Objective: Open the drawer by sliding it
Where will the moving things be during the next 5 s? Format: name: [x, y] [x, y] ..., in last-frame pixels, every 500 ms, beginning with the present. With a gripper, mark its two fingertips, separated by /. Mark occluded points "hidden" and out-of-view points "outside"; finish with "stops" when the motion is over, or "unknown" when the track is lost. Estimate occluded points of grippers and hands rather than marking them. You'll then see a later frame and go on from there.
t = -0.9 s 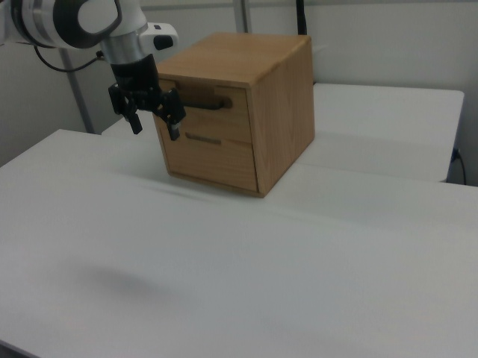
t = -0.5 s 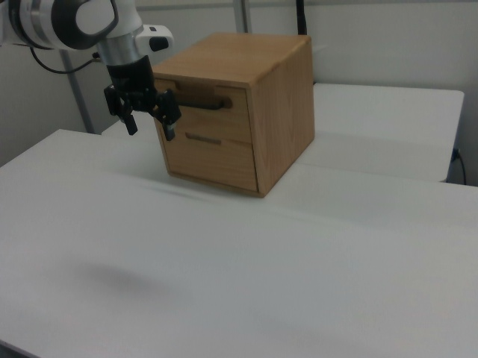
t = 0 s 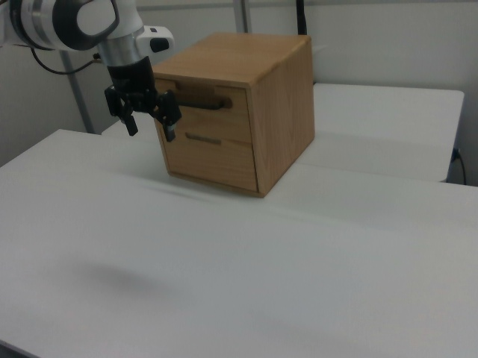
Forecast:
wooden drawer with black handle: [223, 98] [223, 98] [223, 98] [223, 98] [223, 98] [223, 98] [223, 98] [222, 99] [218, 101] [215, 104] [209, 108]
gripper: [171, 139]/[137, 134] [171, 141]/[137, 136] [171, 142]/[137, 136] [167, 138]/[134, 132] [170, 135]/[139, 129] [166, 118]/[161, 93] [189, 114]/[193, 93] [208, 113]/[210, 99] [201, 111]/[202, 105] [200, 111]/[201, 105] [183, 123]/[184, 118]

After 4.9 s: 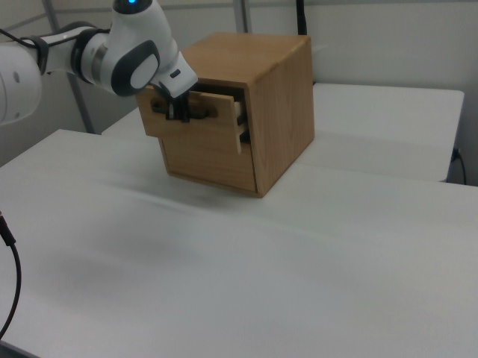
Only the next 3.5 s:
wooden drawer with black handle: [211, 107] [199, 116] [188, 125] [181, 130] stops
gripper: [186, 121]/[187, 115] [169, 135]/[170, 130] [156, 145]/[157, 141] [144, 154]/[145, 149] [129, 164]/[133, 146] [129, 151]/[132, 127] [122, 140]/[109, 120] [155, 140]/[125, 135]

